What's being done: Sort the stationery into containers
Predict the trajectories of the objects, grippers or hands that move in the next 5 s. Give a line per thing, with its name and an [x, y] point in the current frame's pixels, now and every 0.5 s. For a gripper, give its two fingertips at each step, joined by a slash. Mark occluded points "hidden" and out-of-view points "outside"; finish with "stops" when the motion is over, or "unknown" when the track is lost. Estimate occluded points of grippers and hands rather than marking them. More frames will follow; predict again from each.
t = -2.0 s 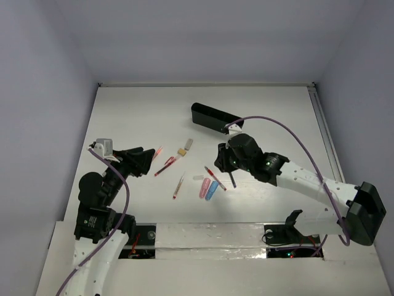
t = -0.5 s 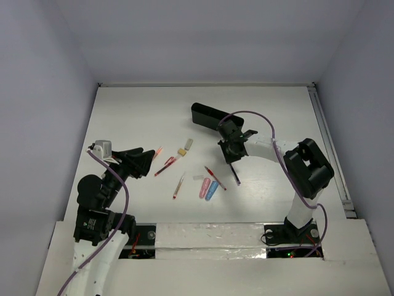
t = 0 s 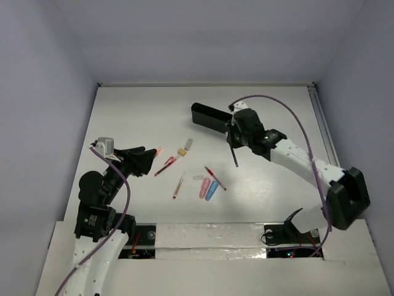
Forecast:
dark blue pen: [233, 152] [217, 110] [220, 92] hidden hidden [217, 119] stops
robot's left gripper: [144, 146]/[155, 148] [147, 138]/[158, 139] [148, 137]/[159, 138] [148, 137]/[160, 138] [148, 137]/[160, 138] [150, 137]/[157, 138] [154, 138]/[156, 138] [152, 138]/[154, 138] stops
robot's right gripper: [228, 139]/[229, 139] [216, 96]/[217, 96] [220, 80]/[220, 80] [218, 90]/[219, 90] [216, 95]/[221, 95] [219, 97]/[219, 97] [201, 147]/[201, 147] [174, 172]/[181, 168] [176, 162]/[176, 162] [170, 163]/[176, 161] [171, 162]/[176, 161]

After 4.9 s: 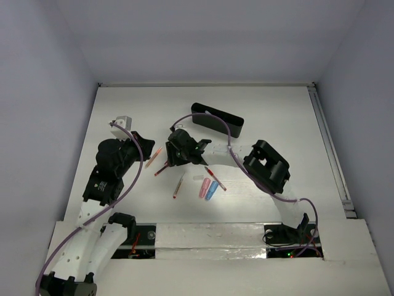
orange pen: [153, 157] [153, 157] [153, 157] [154, 156] [155, 154] hidden hidden [163, 137] [202, 105] [217, 104] [218, 109]
robot's left gripper: [152, 141]/[154, 141] [148, 139]/[150, 139] [141, 136]/[143, 136] [141, 138]/[143, 138] [134, 137]/[136, 137] [110, 138]/[123, 135] [104, 139]/[122, 134] [110, 141]/[128, 136] [134, 136]/[145, 135] [144, 136]/[152, 137] [145, 136]/[153, 137]
robot's right gripper: [169, 162]/[176, 161] [170, 158]/[176, 156] [155, 152]/[165, 150] [150, 156]/[157, 154] [152, 155]/[158, 154] [154, 153]/[157, 152] [154, 151]/[154, 151] [160, 137]/[160, 137] [199, 98]/[200, 98] [218, 96]/[219, 96] [214, 100]/[215, 100]

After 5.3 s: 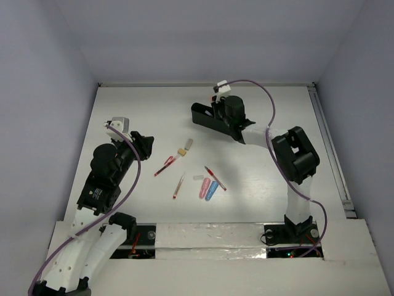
dark red pen: [167, 165] [167, 165] [167, 165] [167, 165] [167, 165] [168, 165] [168, 165] [173, 165] [178, 164] [183, 164] [192, 143]
white pen with red end: [179, 186] [179, 186] [179, 186] [179, 186] [179, 186] [179, 186] [179, 186] [179, 186] [184, 187] [187, 189] [188, 189]
robot's right gripper: [213, 103]/[213, 103] [212, 104]/[214, 103] [215, 98]/[215, 98] [180, 131]/[180, 131] [164, 164]/[176, 160] [166, 162]/[177, 158] [169, 161]/[178, 158] [173, 160]/[178, 159] [178, 158]/[179, 158] [180, 158]/[181, 158] [182, 139]/[183, 139]

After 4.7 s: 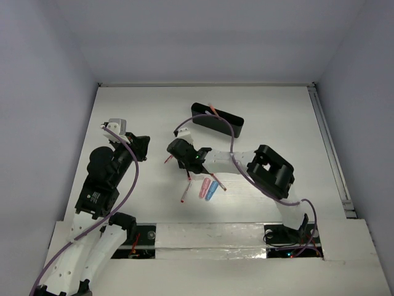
dark red pen: [185, 165] [196, 128] [221, 100] [219, 111] [219, 115] [219, 118] stops
robot's left gripper: [147, 136]/[149, 136] [148, 136]/[151, 137] [150, 137]/[154, 137] [152, 137]/[156, 137] [152, 137]/[156, 137] [152, 137]/[156, 137] [154, 137]/[155, 137] [180, 164]/[182, 164] [180, 188]/[186, 188] [183, 188]/[189, 189] [185, 187]/[190, 187]
robot's right gripper: [183, 158]/[184, 158] [194, 120]/[195, 120] [219, 92]/[219, 92] [216, 94]/[217, 94] [217, 99]/[217, 99] [213, 99]/[220, 97] [213, 109]/[213, 109] [211, 148]/[211, 148] [216, 162]/[216, 162] stops

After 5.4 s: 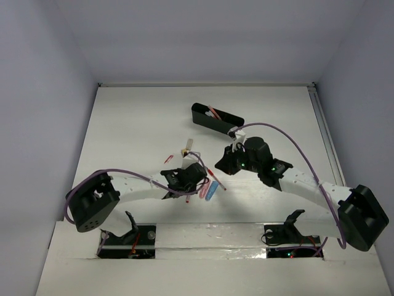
white pen with red end: [190, 188] [182, 177] [182, 158] [172, 144] [162, 136] [161, 136] [160, 135] [160, 135] [161, 136] [169, 142] [177, 146]
clear pen cap: hidden hidden [199, 178] [199, 178] hidden hidden hidden hidden hidden hidden [198, 116]
robot's left gripper: [190, 186]/[192, 187] [182, 179]/[185, 179] [187, 158]/[189, 159] [170, 137]/[172, 138] [162, 134]/[164, 134] [159, 132]/[161, 132] [159, 132]/[161, 132] [159, 131]/[161, 132] [159, 132]/[162, 132] [170, 139]/[172, 140] [178, 143]/[180, 144]
robot's right gripper: [214, 166]/[214, 166] [210, 171]/[212, 170] [203, 170]/[205, 168] [197, 178]/[201, 174] [192, 182]/[196, 175] [193, 179]/[198, 172] [195, 180]/[200, 172] [197, 179]/[199, 175] [196, 173]/[197, 172] [196, 142]/[197, 141] [202, 112]/[203, 112]

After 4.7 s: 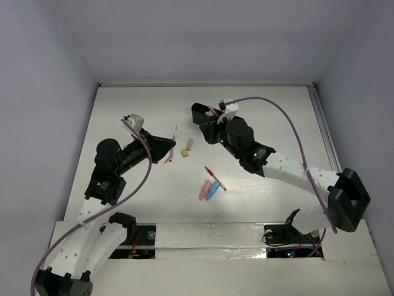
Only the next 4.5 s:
clear pen cap: hidden [198, 116] [191, 116] [187, 119] [183, 123] [181, 124] [180, 126] stops
robot's right gripper: [201, 125]/[203, 125] [200, 107]/[201, 107] [193, 107]/[194, 108] [186, 113]/[187, 113] [183, 116]/[184, 116] [182, 117]/[183, 117] [181, 118]/[182, 118] [180, 119]/[181, 119] [180, 121]/[181, 121] [178, 123]/[179, 123]

